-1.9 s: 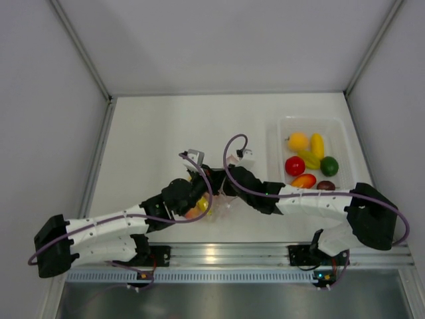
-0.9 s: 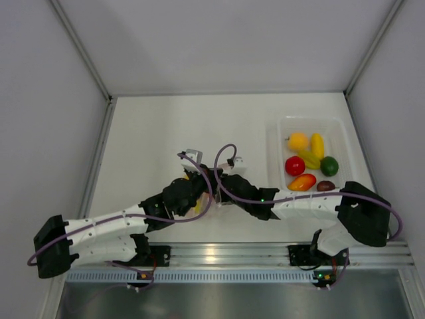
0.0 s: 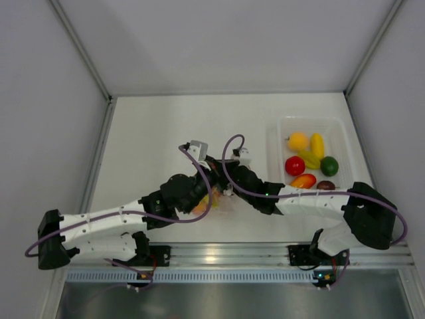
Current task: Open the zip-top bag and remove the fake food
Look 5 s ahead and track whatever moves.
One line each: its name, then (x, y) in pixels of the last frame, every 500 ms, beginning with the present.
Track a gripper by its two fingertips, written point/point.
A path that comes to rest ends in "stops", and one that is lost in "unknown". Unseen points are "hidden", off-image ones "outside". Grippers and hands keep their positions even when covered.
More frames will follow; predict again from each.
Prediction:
clear zip-top bag: (216, 187) (221, 183) (236, 185) (242, 184) (240, 181) (238, 175) (235, 168) (231, 162) (229, 160) (232, 159) (235, 163)
yellow banana bunch: (208, 193) (212, 190) (226, 189) (233, 189) (232, 187) (229, 181) (225, 173) (220, 167) (218, 163) (222, 158) (225, 163)
orange-pink peach: (199, 206) (206, 198) (221, 196) (225, 196) (225, 194) (225, 193) hidden hidden hidden hidden hidden
robot's left gripper: (239, 161)/(239, 161) (234, 159)/(234, 159) (247, 160)/(247, 160) (256, 164)/(256, 164) (258, 162)/(258, 162) (255, 158)/(255, 158) (255, 158)/(255, 158) (249, 153)/(249, 153) (245, 152)/(245, 152) (245, 177)/(245, 177) (234, 170)/(234, 170)
robot's right gripper: (212, 181)/(213, 181) (225, 180)/(226, 180) (241, 185)/(245, 185) (250, 187)/(258, 187) (243, 179)/(258, 179) (237, 173)/(254, 172) (232, 162)/(247, 164) (224, 156)/(242, 158) (220, 155)/(234, 156) (228, 155)/(242, 156) (228, 160)/(243, 161)

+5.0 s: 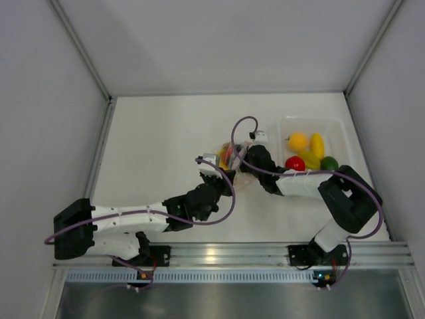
clear zip-top bag: (235, 163) (232, 173) (230, 177) (228, 180) (232, 179) (238, 178) (244, 176) (241, 170) (233, 163) (219, 158) (216, 164)
red apple: (232, 155) hidden (238, 171) (236, 173) (239, 172) (242, 171) (246, 170) hidden hidden (214, 148) hidden
yellow banana bunch: (225, 163) (223, 181) (224, 186) (223, 187) (227, 187) (233, 187) (240, 187) (237, 180) (230, 174) (218, 171) (207, 176)
orange-pink peach: hidden (212, 187) (212, 191) (210, 195) (215, 196) (222, 196) (229, 197) (233, 192) (231, 189) (217, 189) (202, 193)
robot's left gripper: (234, 170)/(234, 170) (223, 158)/(223, 158) (221, 159)/(221, 159) (216, 158)/(216, 158) (217, 159)/(217, 159) (228, 163)/(228, 163) (230, 163)/(230, 163) (226, 162)/(226, 162) (219, 158)/(219, 158) (199, 136)/(199, 136) (209, 140)/(209, 140)
robot's right gripper: (228, 160)/(243, 161) (226, 174)/(241, 172) (229, 176)/(245, 174) (229, 179)/(244, 176) (229, 173)/(245, 170) (228, 167)/(245, 166) (236, 168)/(253, 168) (227, 162)/(245, 161) (217, 158)/(235, 156) (199, 150)/(217, 148) (202, 154)/(219, 152)

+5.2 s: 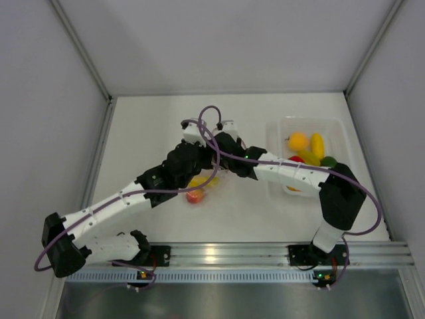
clear zip-top bag: (214, 167) (213, 172) (215, 173) (217, 172) (218, 170) (218, 168) (221, 170) (223, 173) (224, 174) (223, 176) (220, 178)
red apple: hidden hidden hidden (229, 155) (232, 149) (263, 140) (319, 138) (326, 149) stops
yellow banana bunch: (203, 179) (203, 183) (205, 183) (207, 181) (207, 181) (206, 181) (205, 183) (205, 186) stops
robot's left gripper: (212, 147)/(212, 147) (207, 151)/(207, 151) (216, 155)/(216, 155) (215, 155)/(215, 155) (215, 155)/(215, 155) (214, 155)/(214, 155) (215, 157)/(215, 157) (220, 163)/(220, 163) (223, 162)/(223, 162) (227, 165)/(227, 165) (220, 163)/(220, 163)
robot's right gripper: (208, 162)/(226, 160) (219, 169)/(236, 167) (222, 163)/(239, 162) (221, 156)/(238, 155) (224, 153)/(242, 152) (237, 144)/(256, 144) (322, 138)/(338, 147) (318, 141)/(339, 152) (301, 133)/(320, 141) (226, 161)/(232, 160) (224, 176)/(229, 176)

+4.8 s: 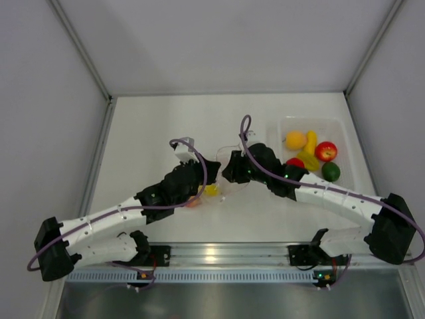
clear zip-top bag: (220, 177) (220, 179) (216, 179) (209, 181) (204, 184) (197, 189) (198, 190) (206, 189) (223, 184) (221, 181) (213, 177)
yellow banana bunch: (203, 188) (203, 189) (201, 190) (199, 191) (195, 194) (189, 199) (188, 201) (193, 201) (208, 194) (208, 192) (200, 188)
orange-pink peach: (192, 199) (191, 200) (189, 201) (186, 202) (182, 205) (174, 211) (173, 213) (176, 213) (194, 206) (193, 204) (189, 199)
robot's left gripper: (219, 163)/(219, 163) (225, 164)/(225, 164) (226, 163)/(226, 163) (220, 160)/(220, 160) (221, 163)/(221, 163) (213, 163)/(213, 163) (213, 164)/(213, 164) (222, 167)/(222, 167) (233, 169)/(233, 169) (237, 157)/(237, 157) (230, 155)/(230, 155)
robot's right gripper: (222, 173)/(227, 172) (215, 176)/(220, 175) (210, 172)/(213, 172) (198, 187)/(202, 186) (198, 188)/(205, 185) (192, 193)/(201, 189) (190, 197)/(193, 195) (198, 189)/(201, 189) (230, 174)/(232, 175) (224, 182)/(226, 181) (207, 180)/(208, 180)

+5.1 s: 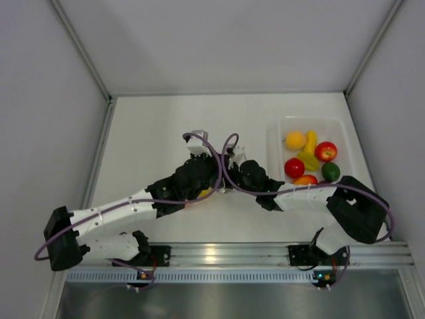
clear zip-top bag: (212, 177) (207, 176) (201, 175) (197, 175) (197, 176) (202, 177) (209, 178) (212, 177) (215, 172) (216, 170) (221, 170)
yellow banana bunch: (199, 188) (192, 185) (185, 181) (181, 179) (181, 179) (187, 181) (193, 183) (198, 181) (205, 176) (210, 171) (217, 167)
orange-pink peach: (189, 199) hidden hidden hidden hidden hidden hidden hidden (197, 189) (201, 186) hidden
robot's left gripper: (228, 155)/(228, 155) (217, 160)/(217, 160) (216, 159)/(216, 159) (214, 160)/(214, 160) (214, 161)/(214, 161) (214, 162)/(214, 162) (217, 162)/(217, 162) (211, 163)/(211, 163) (213, 165)/(213, 165) (211, 164)/(211, 164) (219, 168)/(219, 168)
robot's right gripper: (205, 182)/(206, 182) (197, 193)/(200, 192) (192, 189)/(198, 187) (185, 194)/(193, 189) (184, 194)/(187, 192) (195, 195)/(198, 192) (202, 196)/(206, 193) (206, 189)/(210, 187) (206, 185)/(211, 183) (211, 177)/(215, 175) (217, 171)/(222, 171)

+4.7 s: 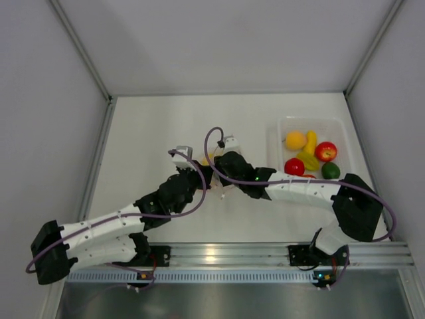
clear zip-top bag: (217, 168) (224, 171) (232, 173) (235, 175) (235, 177) (232, 175) (229, 173) (228, 172) (225, 170) (223, 167) (222, 165)
yellow banana bunch: (213, 168) (221, 166) (227, 170) (229, 172) (229, 175) (229, 176) (231, 177) (233, 179) stops
orange-pink peach: (204, 183) hidden hidden hidden hidden hidden hidden hidden (207, 171) stops
robot's left gripper: (214, 167)/(214, 167) (222, 169)/(222, 169) (228, 174)/(228, 174) (227, 173)/(227, 173) (228, 177)/(228, 177) (224, 174)/(224, 174) (223, 173)/(223, 173) (219, 173)/(219, 173) (216, 172)/(216, 172) (211, 169)/(211, 169) (212, 168)/(212, 168)
robot's right gripper: (214, 174)/(218, 173) (220, 170)/(225, 170) (226, 174)/(231, 173) (230, 177)/(234, 175) (234, 180)/(238, 179) (228, 179)/(233, 177) (233, 179)/(238, 177) (237, 186)/(241, 183) (240, 189)/(243, 186) (243, 186)/(246, 184) (242, 186)/(245, 183)

